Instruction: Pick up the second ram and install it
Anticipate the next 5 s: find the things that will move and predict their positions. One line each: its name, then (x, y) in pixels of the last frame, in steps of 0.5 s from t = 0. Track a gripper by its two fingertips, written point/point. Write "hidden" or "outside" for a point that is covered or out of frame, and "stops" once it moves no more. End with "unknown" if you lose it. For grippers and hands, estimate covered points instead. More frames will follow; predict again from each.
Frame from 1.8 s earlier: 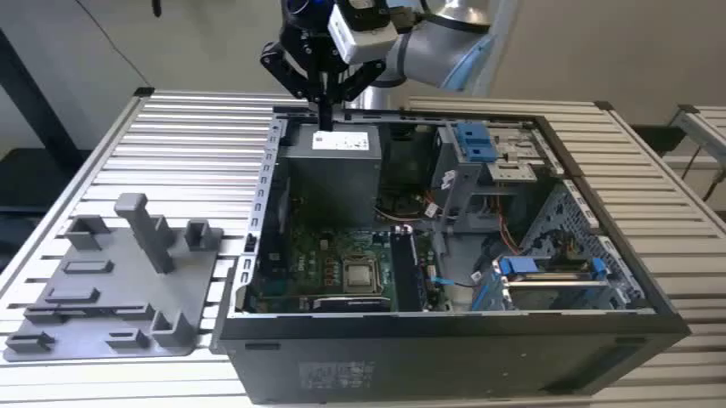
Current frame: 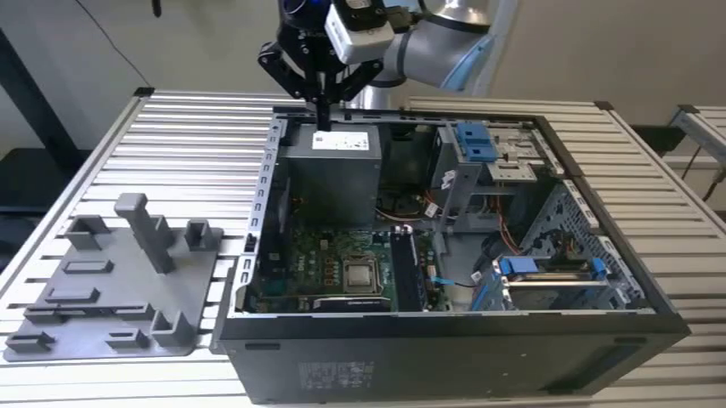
gripper: (325, 126)/(324, 126) (320, 126)/(319, 126) (313, 126)/(313, 126) (306, 126)/(305, 126) (297, 126)/(297, 126) (289, 126)/(289, 126) (282, 126)/(282, 126) (276, 126)/(275, 126) (268, 126)/(268, 126) (260, 127)/(259, 127) (253, 127)/(252, 127)

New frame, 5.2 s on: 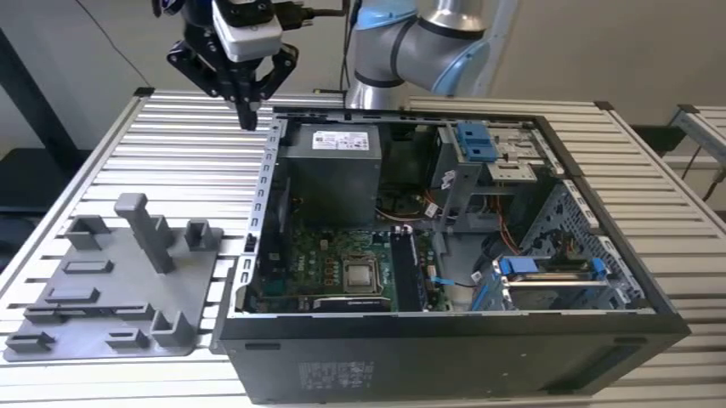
gripper: (250, 127)/(250, 127) (244, 127)/(244, 127) (238, 127)/(237, 127) (231, 127)/(230, 127) (220, 127)/(220, 127) (211, 127)/(210, 127) (203, 128)/(202, 128) (195, 128)/(195, 128) (187, 128)/(187, 128) (180, 129)/(179, 129) (171, 129)/(171, 129)

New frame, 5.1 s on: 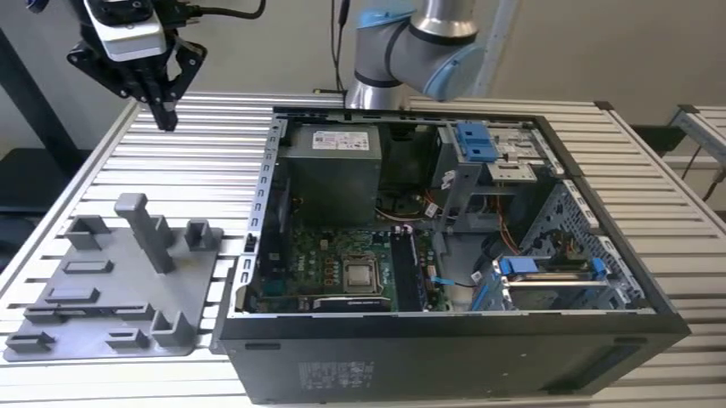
gripper: (170, 129)/(169, 129) (163, 129)/(162, 129) (154, 130)/(153, 130) (146, 130)/(145, 130) (139, 130)/(138, 130) (129, 131)/(129, 131) (119, 132)/(119, 132) (111, 132)/(111, 132) (102, 132)/(102, 132) (93, 132)/(93, 132) (84, 133)/(83, 133)

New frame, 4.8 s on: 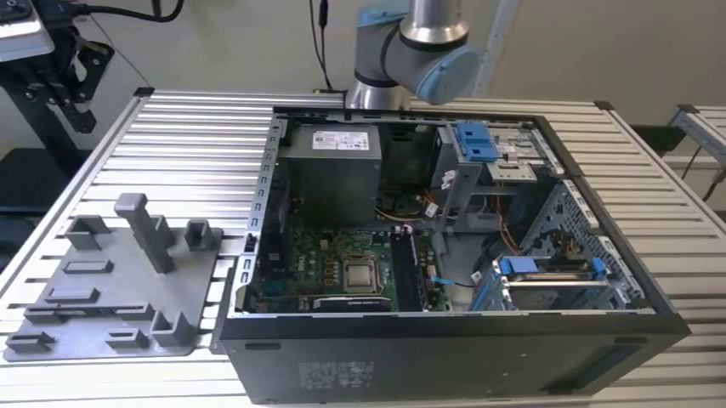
gripper: (88, 133)/(87, 133) (78, 133)/(78, 133) (70, 133)/(69, 133) (62, 133)/(61, 133) (54, 133)/(53, 133) (49, 133)/(49, 133) (49, 134)/(48, 134) (46, 138)/(45, 138) (40, 145)/(39, 145) (33, 154)/(32, 154) (25, 164)/(25, 164)

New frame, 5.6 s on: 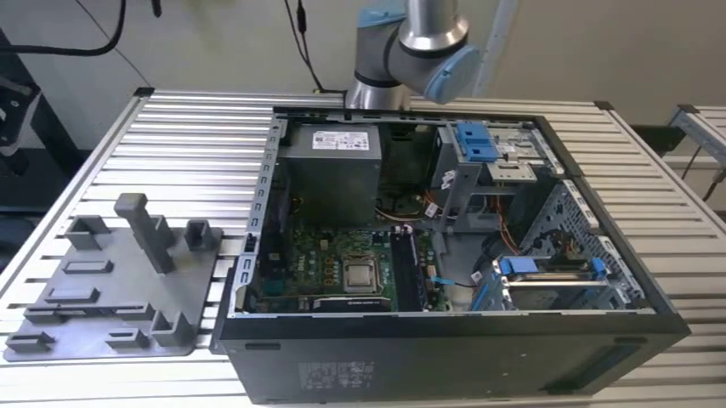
gripper: (19, 176)/(19, 176) (14, 187)/(14, 187) (9, 198)/(8, 198) (3, 209)/(3, 209) outside stops

